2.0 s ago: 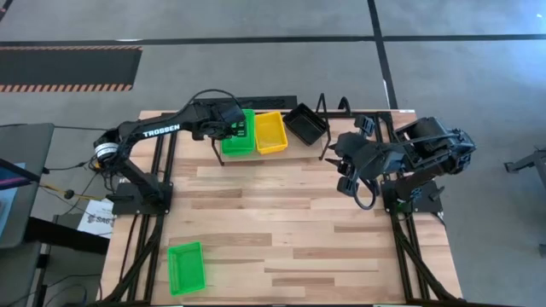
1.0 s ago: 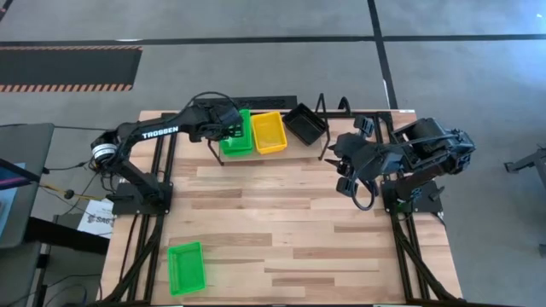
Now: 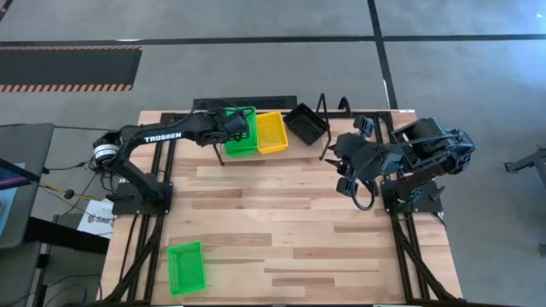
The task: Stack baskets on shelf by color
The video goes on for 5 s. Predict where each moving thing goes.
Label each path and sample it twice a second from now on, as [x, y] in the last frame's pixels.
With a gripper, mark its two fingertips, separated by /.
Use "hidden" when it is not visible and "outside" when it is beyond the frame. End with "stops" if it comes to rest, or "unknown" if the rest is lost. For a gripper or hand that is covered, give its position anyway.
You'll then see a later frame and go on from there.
green plastic basket: [241, 131] [246, 137] [247, 140] stops
robot's left gripper: [228, 135]/[228, 135] [230, 141]/[230, 141] [234, 139]/[235, 139] [227, 134]/[233, 135] [206, 146]/[215, 149] [203, 214]/[211, 216] [168, 259]/[179, 259] [183, 242]/[192, 245] [208, 250]/[210, 260] [204, 258]/[200, 267] [204, 247]/[198, 255]

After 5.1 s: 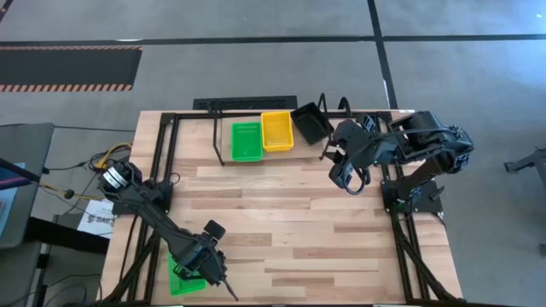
green plastic basket: [186, 268] [190, 265] [228, 244] [253, 210] [253, 175] [253, 141] [246, 140] [245, 137] [244, 135] [246, 140] [249, 140]
robot's left gripper: [206, 247]/[200, 254] [207, 248]/[200, 255] [226, 232]/[225, 234] [260, 226]/[260, 226] [242, 163]/[242, 163] [241, 153]/[241, 153] [231, 153]/[231, 153] [234, 150]/[234, 150] [232, 144]/[232, 144] [233, 151]/[233, 151] [237, 149]/[237, 149]
robot's right gripper: [323, 154]/[329, 144] [323, 154]/[329, 144] [323, 154]/[329, 144] [324, 154]/[329, 144] [325, 146]/[328, 139] [330, 121]/[330, 121] [339, 99]/[339, 99] [354, 89]/[354, 89] stops

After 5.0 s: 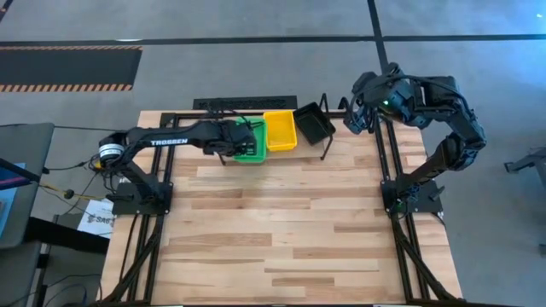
robot's left gripper: [237, 149]/[237, 149] [236, 142]/[241, 143] [223, 133]/[230, 136] [208, 159]/[208, 159] [208, 163]/[208, 163] [208, 165]/[208, 165] [208, 161]/[208, 161] stops
robot's right gripper: [352, 91]/[352, 91] [351, 94]/[351, 94] [348, 100]/[348, 100] [348, 151]/[348, 151] [332, 132]/[332, 132] [338, 136]/[338, 136] [349, 123]/[349, 123] [356, 125]/[356, 125] [355, 124]/[355, 124] [347, 128]/[347, 128] [345, 136]/[345, 136]

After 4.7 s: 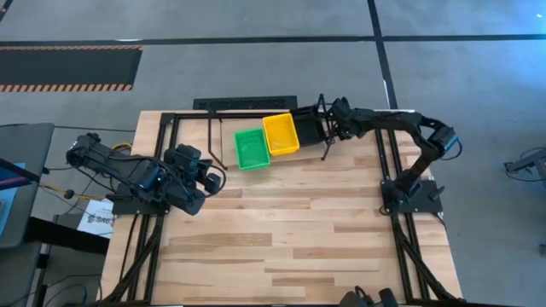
robot's left gripper: [211, 161]/[211, 161] [211, 165]/[211, 165] [234, 188]/[234, 188] [251, 188]/[251, 188] [249, 169]/[249, 169] [251, 166]/[251, 166] [228, 159]/[228, 159] [220, 199]/[220, 199] [220, 208]/[220, 208] [224, 187]/[224, 187] [225, 185]/[225, 185]
robot's right gripper: [340, 134]/[340, 133] [362, 135]/[362, 135] [340, 133]/[340, 133] [360, 133]/[360, 133] [348, 142]/[348, 142] [350, 141]/[350, 141] [350, 143]/[350, 143] [355, 164]/[355, 164] [343, 187]/[343, 187] [365, 179]/[365, 179] [362, 180]/[362, 180]

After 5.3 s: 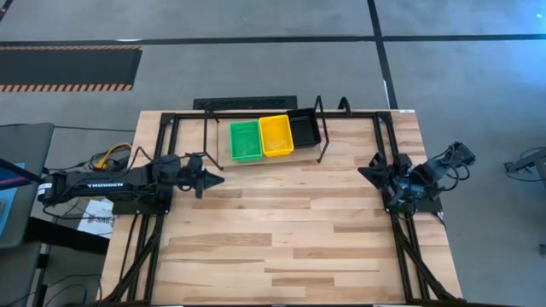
robot's left gripper: [225, 181]/[225, 181] [222, 189]/[222, 189] [213, 207]/[213, 207] [203, 207]/[202, 209] [202, 207]/[200, 209] [202, 207]/[201, 209] [204, 206]/[203, 208] [204, 206]/[203, 208] [204, 206]/[203, 208] [210, 196]/[209, 199] [215, 192]/[214, 195]
robot's right gripper: [359, 169]/[359, 168] [358, 169]/[357, 167] [356, 172]/[356, 170] [348, 174]/[348, 171] [337, 166]/[338, 163] [356, 150]/[357, 148] [351, 185]/[351, 182] [344, 182]/[344, 180] [341, 184]/[341, 181] [342, 175]/[342, 172] [340, 176]/[340, 173]

